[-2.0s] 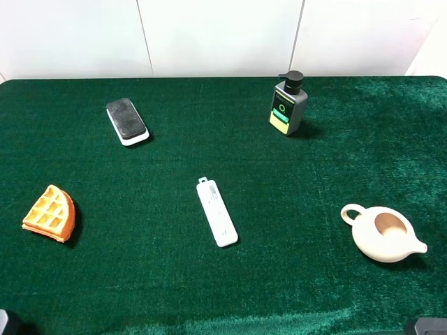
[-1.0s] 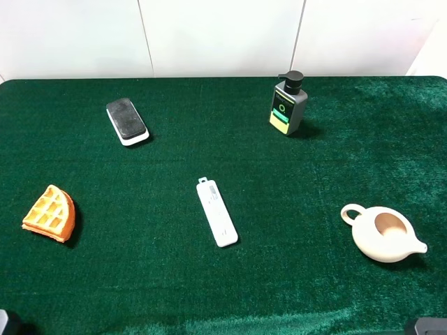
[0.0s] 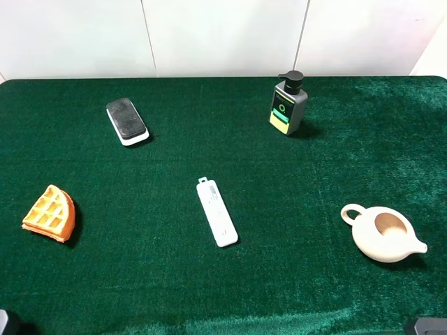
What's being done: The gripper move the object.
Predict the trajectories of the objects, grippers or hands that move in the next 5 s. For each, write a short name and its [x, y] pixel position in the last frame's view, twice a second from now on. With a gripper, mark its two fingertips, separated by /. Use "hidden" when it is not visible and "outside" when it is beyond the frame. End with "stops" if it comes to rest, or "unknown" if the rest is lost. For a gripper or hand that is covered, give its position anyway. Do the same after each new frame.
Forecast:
flat white plastic case: [217, 212] [217, 212] [217, 212] [217, 212] [217, 212] [217, 212] [217, 212] [217, 212] [217, 212] [219, 212] [226, 211]
black robot gripper: outside [392, 146]/[442, 131] [317, 172]/[374, 147] [251, 178]/[312, 152] [210, 202]/[278, 176] [188, 219]/[256, 194] [186, 223]/[251, 202] [194, 216]/[257, 197] [194, 222]/[255, 203] [199, 221]/[251, 204] [215, 218]/[239, 209]

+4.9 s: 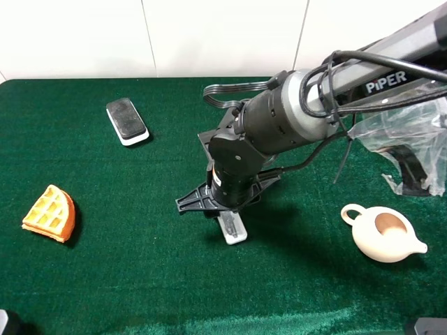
flat white plastic case: [226, 211] [227, 210] [230, 205] [245, 192] [264, 176] [283, 161] [308, 138] [333, 127] [358, 107] [372, 84] [354, 82]
black robot gripper: [214, 218]/[240, 209] [217, 217]/[238, 209] [218, 212]/[240, 204] [233, 199]/[256, 192] [252, 185]/[276, 177] [270, 171]/[296, 163] [293, 146]/[321, 139] [319, 132]/[347, 127] [343, 112]/[371, 108] [358, 88]/[384, 86] [341, 83]/[364, 82]

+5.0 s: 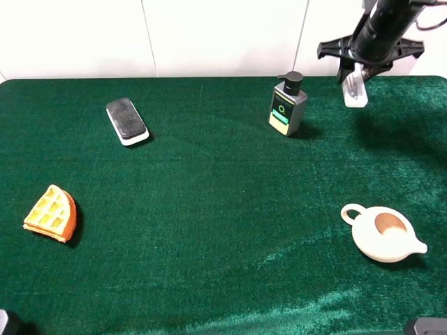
flat white plastic case: [352, 82] [346, 109] [344, 114] [344, 116] [342, 122] stops
black robot gripper: [339, 83]/[362, 82] [334, 109]/[355, 108] [333, 114]/[353, 112] [331, 114]/[357, 113] [324, 110]/[370, 112] [337, 99]/[388, 100] [350, 88]/[407, 88] [360, 79]/[421, 79] outside outside outside

